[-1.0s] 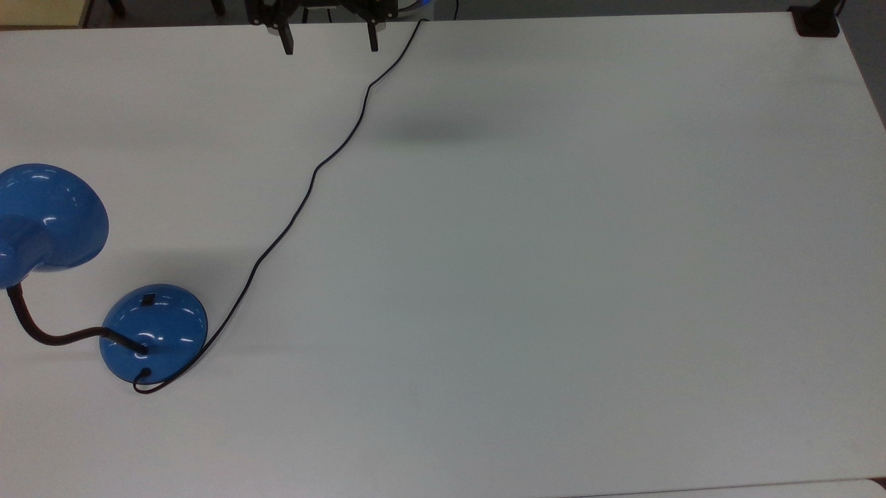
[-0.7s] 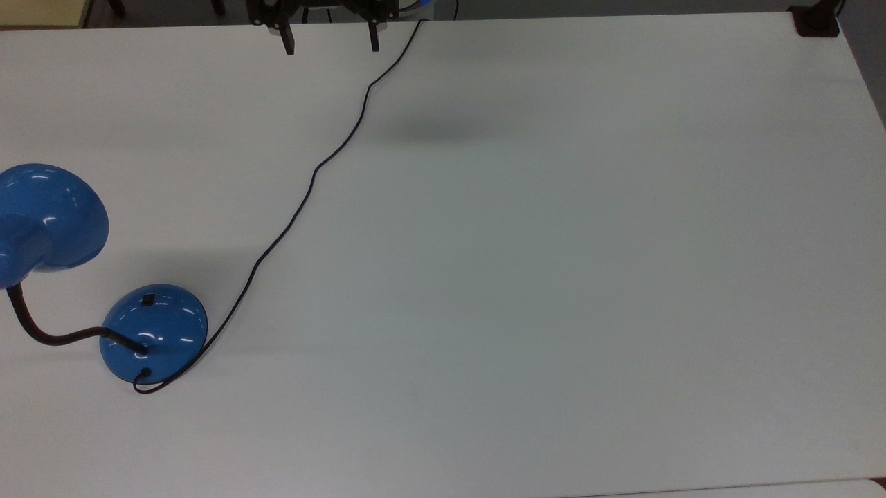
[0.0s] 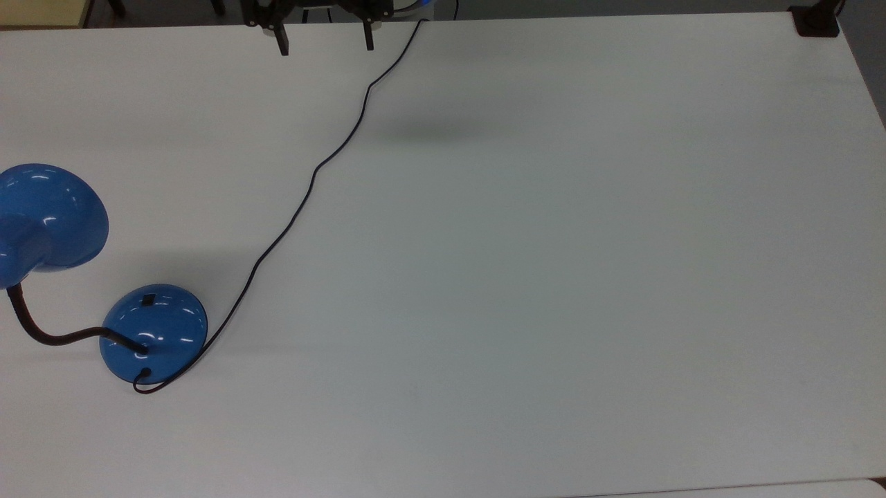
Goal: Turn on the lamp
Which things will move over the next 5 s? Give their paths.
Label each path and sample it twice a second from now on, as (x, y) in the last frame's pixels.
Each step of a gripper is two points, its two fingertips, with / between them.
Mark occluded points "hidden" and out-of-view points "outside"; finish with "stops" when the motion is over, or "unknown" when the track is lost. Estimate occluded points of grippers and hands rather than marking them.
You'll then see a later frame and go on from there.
gripper: (288, 50)/(366, 45) (207, 64)/(283, 58) (150, 143)/(208, 145) (154, 234)/(154, 234) (144, 285)/(145, 285) (140, 295)/(141, 295) (137, 304)/(138, 304) (138, 306)/(139, 306) (152, 269)/(153, 270) (182, 169)/(227, 171) (213, 53)/(289, 48)

